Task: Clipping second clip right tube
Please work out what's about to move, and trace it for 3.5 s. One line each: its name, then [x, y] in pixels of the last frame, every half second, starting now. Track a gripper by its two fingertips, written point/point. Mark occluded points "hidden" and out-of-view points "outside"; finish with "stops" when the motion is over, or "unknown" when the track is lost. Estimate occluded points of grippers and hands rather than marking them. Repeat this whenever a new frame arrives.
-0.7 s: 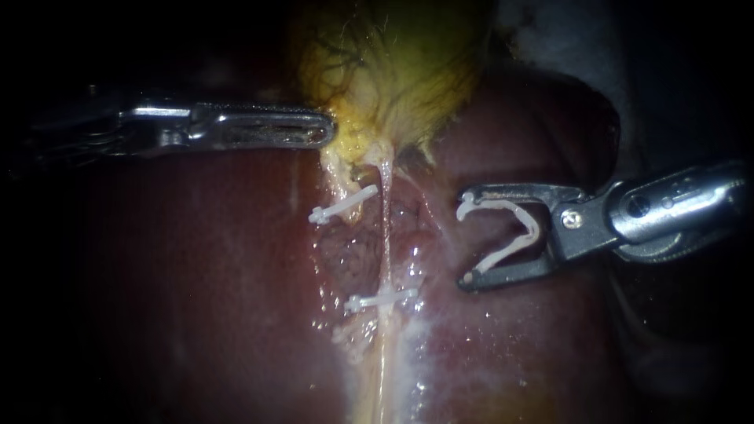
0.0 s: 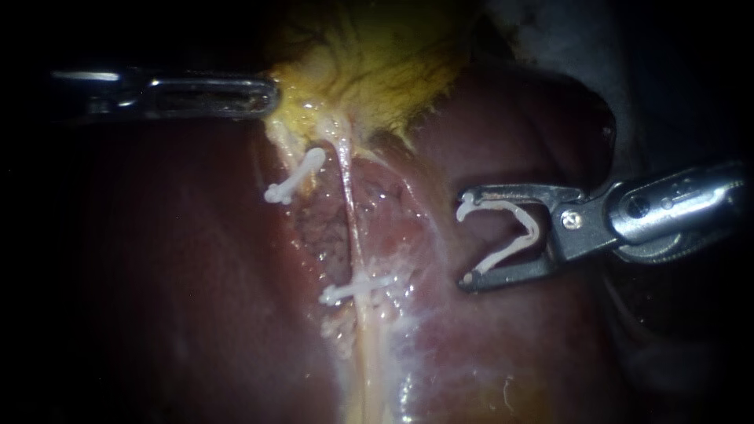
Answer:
white surgical clip: [500, 237] [461, 239] [422, 241] [381, 245] [345, 263] [341, 270] [335, 275] [333, 276]
left gripper: [279, 93]/[276, 102] [272, 88]/[269, 98] [265, 84]/[262, 93] [266, 84]/[263, 93] stops
right gripper: [461, 196]/[461, 284] [424, 202]/[421, 286] [388, 208]/[382, 289] [348, 219]/[340, 287] [310, 246]/[311, 305] [300, 263]/[304, 310] [293, 281]/[296, 304] [290, 283]/[292, 300]

